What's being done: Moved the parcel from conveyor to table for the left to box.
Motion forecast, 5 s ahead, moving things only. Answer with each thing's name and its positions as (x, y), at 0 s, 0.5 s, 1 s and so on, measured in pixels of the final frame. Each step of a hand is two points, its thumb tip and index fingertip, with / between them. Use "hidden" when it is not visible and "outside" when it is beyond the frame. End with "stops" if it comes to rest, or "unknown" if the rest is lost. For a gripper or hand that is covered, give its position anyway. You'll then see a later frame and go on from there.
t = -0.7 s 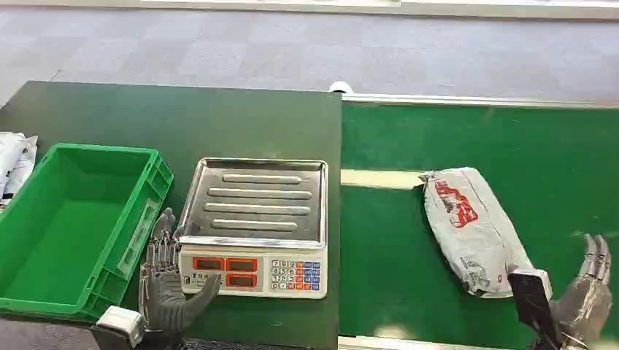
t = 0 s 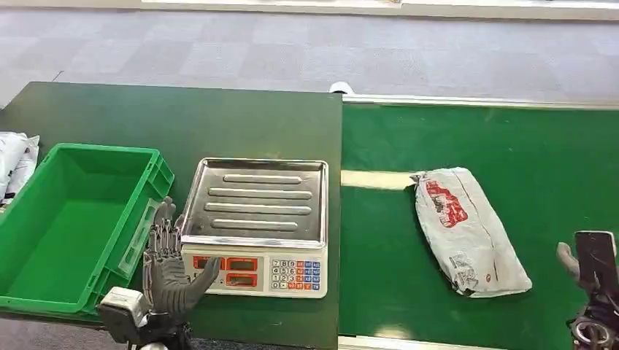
white plastic parcel with red print: (468, 232) (461, 232) (452, 231) (442, 228) (447, 183) (408, 167) (304, 194) (242, 210) (243, 211) (253, 211) (263, 210)
left robot hand: (217, 259)/(168, 198) (222, 256)/(174, 193) (227, 252)/(180, 190) (231, 249)/(186, 187) (225, 242)/(178, 175) (203, 225)/(146, 161) (156, 196)/(80, 142) (128, 182)/(41, 132) (156, 190)/(85, 128) (217, 210)/(197, 150) (271, 227)/(297, 175)
right robot hand: (561, 246)/(612, 240) (496, 241)/(537, 217) (460, 241)/(494, 215) (443, 243)/(472, 226) (443, 210)/(473, 188) (406, 198)/(429, 169) (314, 216)/(318, 180) (259, 223)/(245, 172) (267, 208)/(284, 141) (331, 192)/(393, 121) (394, 179)/(492, 107)

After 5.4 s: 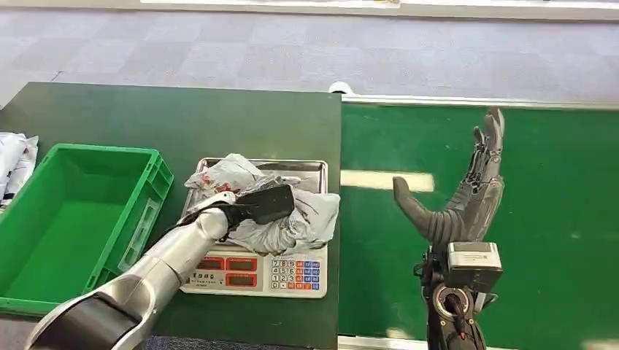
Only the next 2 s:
white plastic parcel with red print: (265, 205) (235, 152) (167, 167) (100, 183) (45, 195)
left robot hand: (273, 220)/(295, 180) (248, 141)/(237, 110) (182, 155)/(170, 123) (116, 168)/(104, 136) (63, 179)/(50, 146)
right robot hand: (398, 178)/(496, 108) (400, 186)/(497, 118) (396, 205)/(481, 143) (392, 224)/(465, 169) (389, 239)/(452, 189)

